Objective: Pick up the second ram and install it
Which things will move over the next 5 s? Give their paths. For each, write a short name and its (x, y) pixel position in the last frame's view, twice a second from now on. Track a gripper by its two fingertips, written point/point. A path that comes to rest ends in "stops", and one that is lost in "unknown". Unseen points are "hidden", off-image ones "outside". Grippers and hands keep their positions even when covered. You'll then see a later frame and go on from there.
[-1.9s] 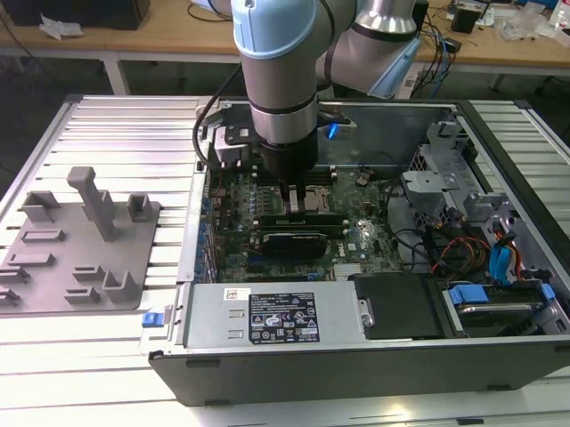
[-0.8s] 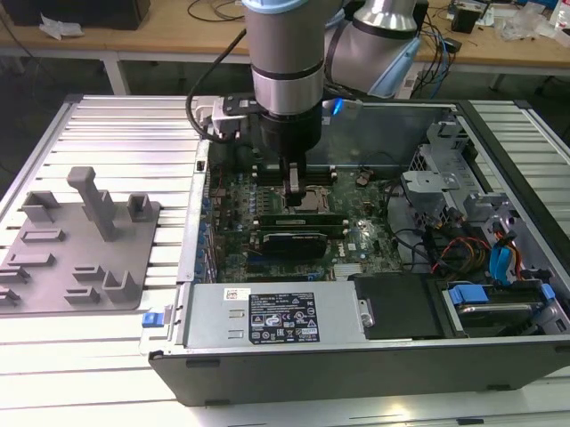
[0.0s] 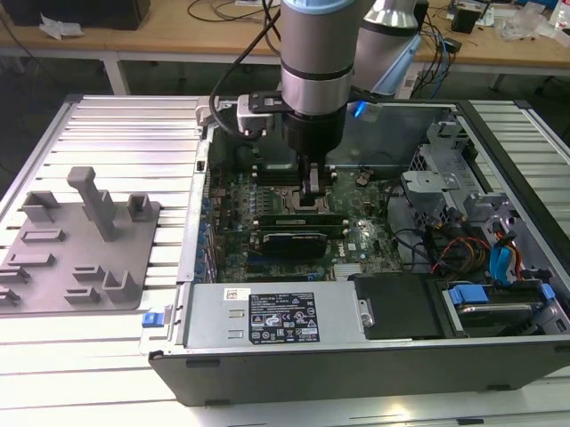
gripper: (305, 209)/(306, 212) (306, 209)/(306, 212) (306, 209)/(307, 212) (306, 209)/(307, 212) (308, 210)/(308, 210) (325, 214)/(325, 214) (338, 215)/(338, 215) (341, 217)/(341, 217) (339, 217)/(339, 217) stops

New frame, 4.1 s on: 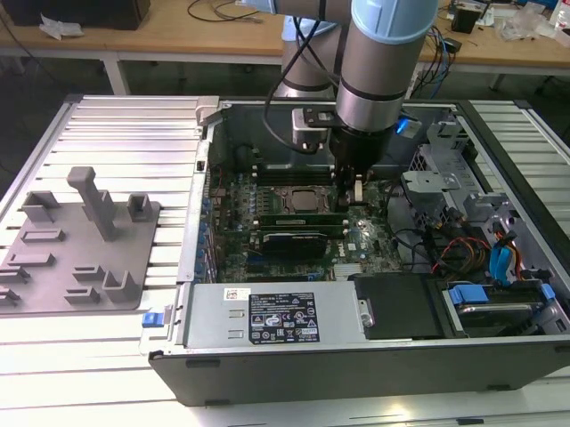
gripper: (339, 218)/(339, 218) (339, 220)/(339, 220) (338, 222)/(338, 222) (338, 221)/(338, 221) (336, 217)/(336, 217) (317, 217)/(317, 217) (297, 218)/(297, 218) (292, 221)/(292, 221) stops

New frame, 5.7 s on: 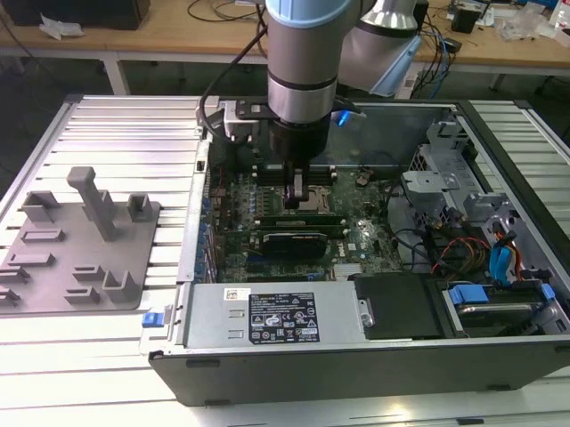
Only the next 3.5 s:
gripper: (291, 215)/(291, 215) (289, 215)/(289, 215) (284, 219)/(284, 219) (282, 223)/(282, 223) (282, 225)/(282, 225) (282, 218)/(282, 218) (286, 216)/(286, 216) (301, 215)/(301, 215)

